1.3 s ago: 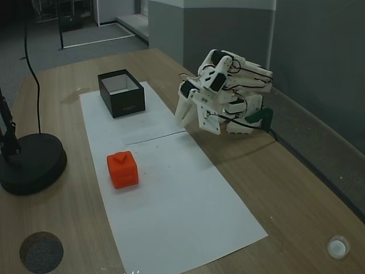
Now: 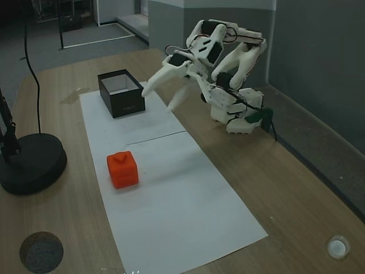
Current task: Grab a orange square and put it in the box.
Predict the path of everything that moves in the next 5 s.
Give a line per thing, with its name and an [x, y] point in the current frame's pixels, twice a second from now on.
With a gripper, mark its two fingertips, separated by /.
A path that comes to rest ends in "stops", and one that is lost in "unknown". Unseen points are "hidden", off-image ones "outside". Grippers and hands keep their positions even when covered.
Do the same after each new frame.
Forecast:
orange cube: [123, 170] [123, 170] [123, 170] [117, 146] [104, 88] [108, 57] [117, 61] [120, 73] [118, 79] [116, 89] [116, 89]
white robot gripper: [143, 95]/[169, 110] [120, 142]/[152, 140] [104, 163]/[138, 159] [102, 146]/[132, 147] [93, 84]/[115, 90] [99, 52]/[117, 60] [108, 56]/[124, 63] [110, 68]/[128, 74] [110, 68]/[128, 74] [114, 72]/[131, 77] [127, 80]/[139, 83]

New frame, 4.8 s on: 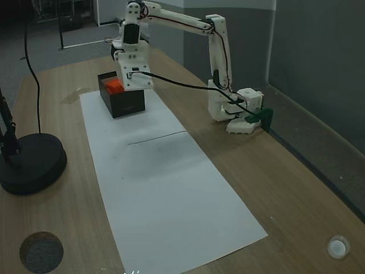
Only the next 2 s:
white robot gripper: [119, 80]/[134, 82] [138, 80]/[146, 83] [155, 84]/[158, 88] [162, 103]/[165, 107] [166, 114]/[170, 118]

